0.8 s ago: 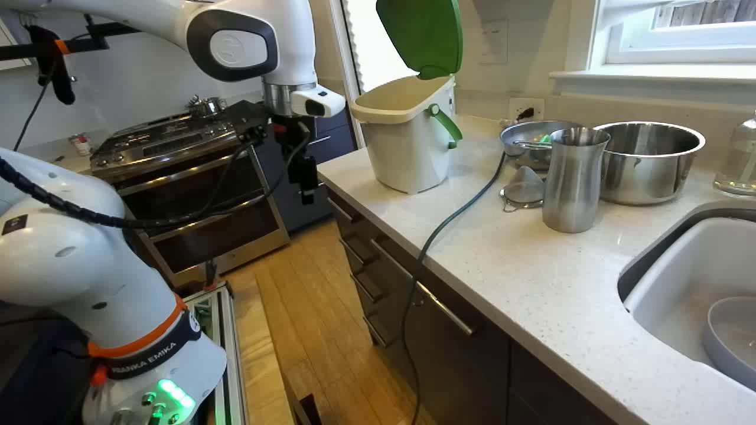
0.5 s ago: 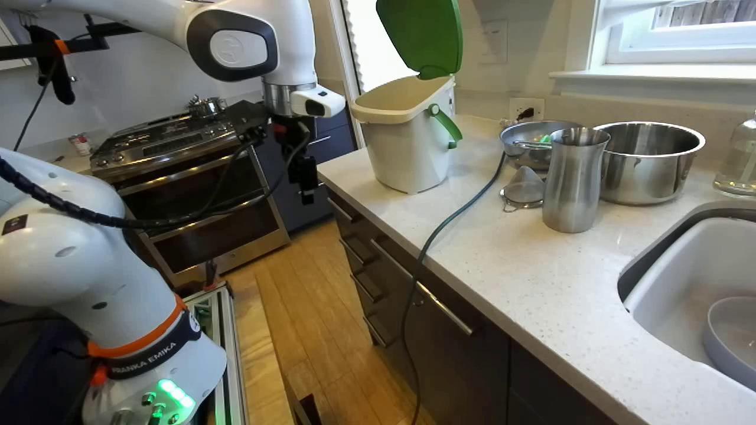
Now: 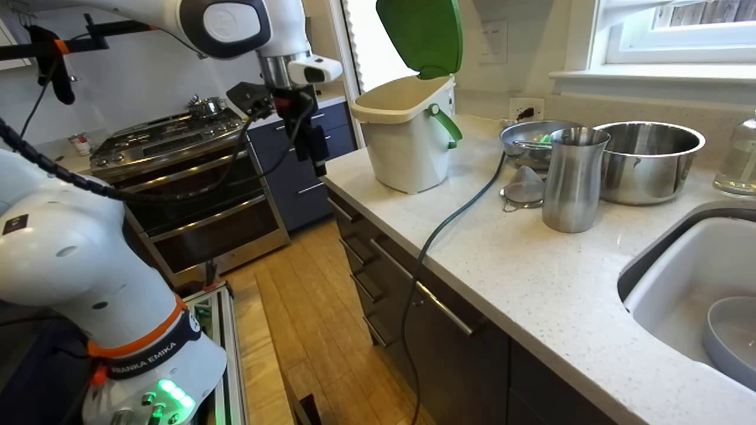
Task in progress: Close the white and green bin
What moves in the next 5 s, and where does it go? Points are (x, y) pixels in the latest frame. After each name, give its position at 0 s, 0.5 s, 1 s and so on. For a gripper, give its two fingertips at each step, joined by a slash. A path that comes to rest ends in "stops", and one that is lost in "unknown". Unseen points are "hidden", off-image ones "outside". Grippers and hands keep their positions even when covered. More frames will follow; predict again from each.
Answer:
green bin lid: (422, 32) (422, 32) (422, 32) (422, 32) (422, 32) (422, 32) (416, 50) (408, 72) (400, 94) stops
gripper: (321, 179)/(304, 165) (341, 88)/(318, 88) (350, 62)/(325, 65) (361, 4)/(335, 11) outside outside outside outside outside outside (378, 23)/(356, 23)

